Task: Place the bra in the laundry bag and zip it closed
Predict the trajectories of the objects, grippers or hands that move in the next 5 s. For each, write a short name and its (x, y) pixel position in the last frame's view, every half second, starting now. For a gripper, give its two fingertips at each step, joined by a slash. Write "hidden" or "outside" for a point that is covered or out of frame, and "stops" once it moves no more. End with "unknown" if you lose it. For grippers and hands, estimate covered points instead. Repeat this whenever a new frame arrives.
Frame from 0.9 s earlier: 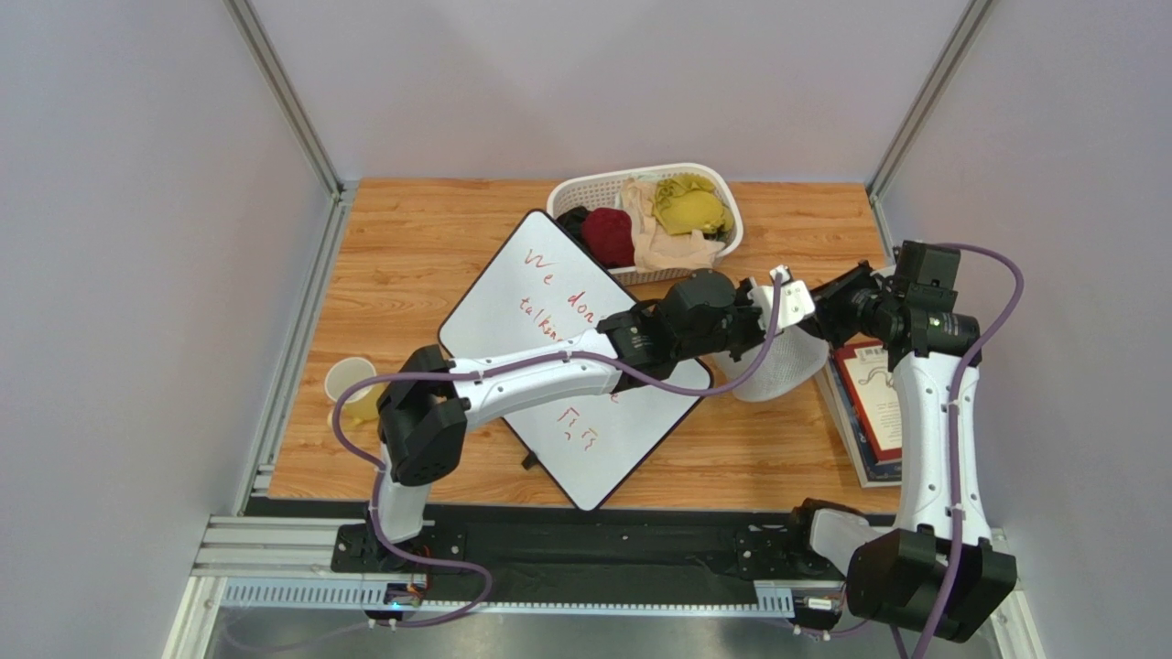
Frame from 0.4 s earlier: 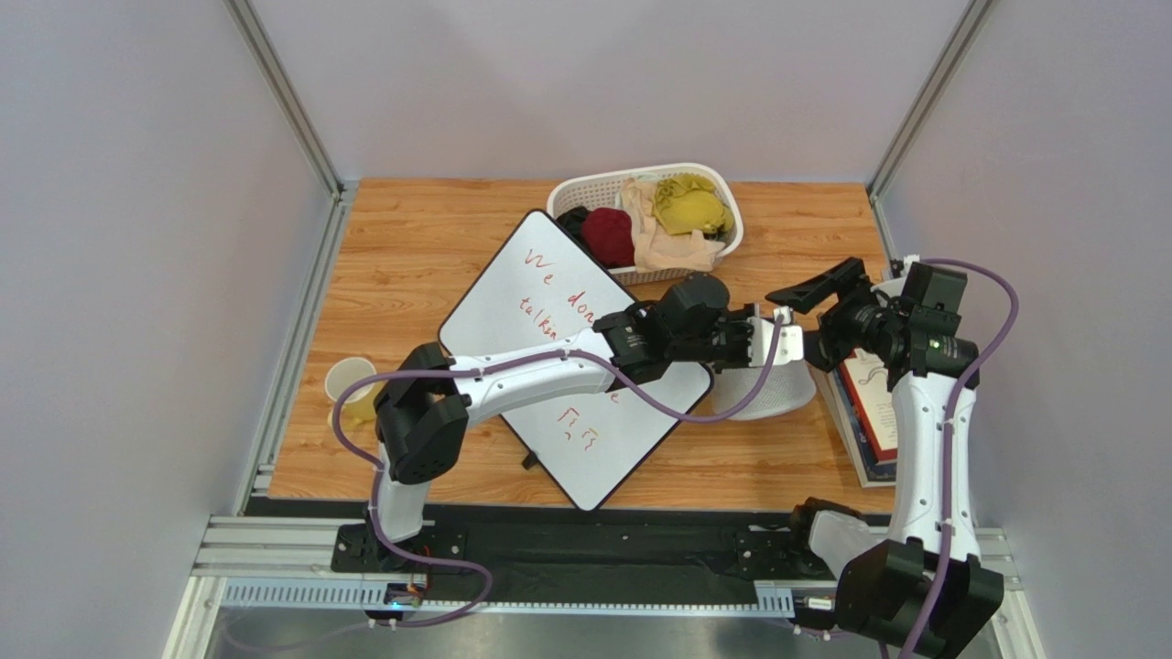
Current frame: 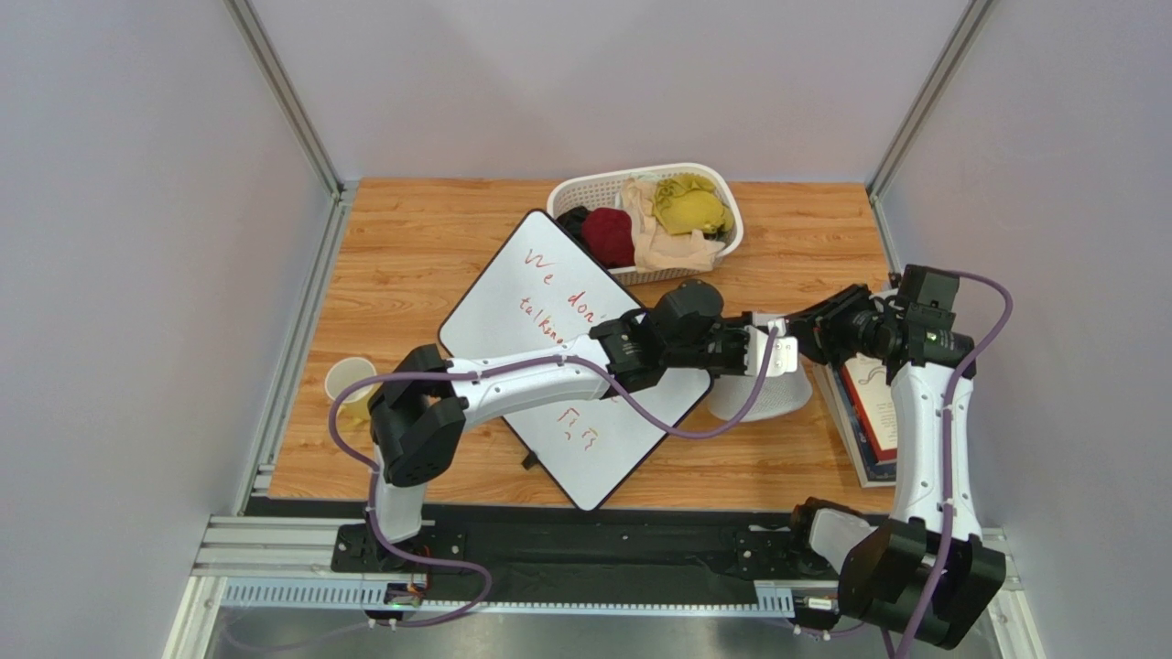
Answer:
white mesh laundry bag: (760, 377) (779, 356) (790, 336) (791, 334) (791, 328) (786, 324) (782, 321) (776, 316) (761, 309) (754, 344) (753, 343)
robot's left gripper: (773, 349)/(773, 350) (773, 312)/(782, 341) (759, 318)/(767, 322) (772, 321)/(785, 327) (762, 324)/(778, 331) (765, 318)/(779, 323) (763, 310)/(763, 310) (721, 308)/(721, 308) (723, 306)/(723, 306) (754, 326)/(754, 326) (749, 327)/(749, 327)
robot's right gripper: (777, 321)/(780, 332) (790, 307)/(790, 307) (809, 304)/(809, 304) (804, 298)/(804, 298) (802, 294)/(802, 294) (796, 292)/(796, 292) (791, 293)/(791, 293) (794, 294)/(794, 294) (791, 273)/(791, 273) (770, 294)/(787, 318) (821, 316)/(846, 342)

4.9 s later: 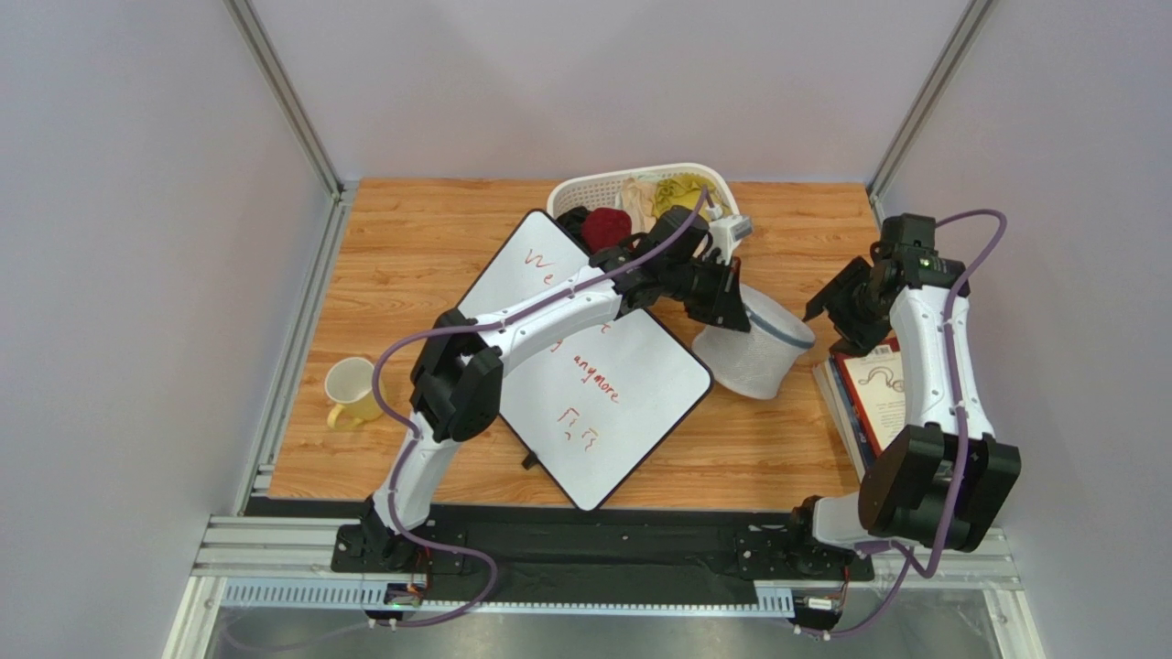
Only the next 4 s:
white mesh laundry bag: (753, 342) (755, 344) (751, 355) (756, 358) (764, 340) (790, 298) (802, 257) (794, 243) (795, 245)
robot's left gripper: (749, 328)/(749, 328) (748, 329)/(748, 329) (754, 343)/(754, 343) (753, 348)/(753, 348) (718, 332)/(718, 332) (726, 306)/(737, 312) (692, 292)/(703, 301) (588, 366)/(599, 379) (550, 395)/(563, 403)
robot's right gripper: (808, 320)/(833, 346) (793, 325)/(810, 356) (773, 315)/(780, 352) (767, 332)/(767, 332) (775, 311)/(775, 311) (784, 291)/(784, 291) (825, 217)/(825, 217) (811, 241)/(826, 265) (763, 284)/(815, 308)

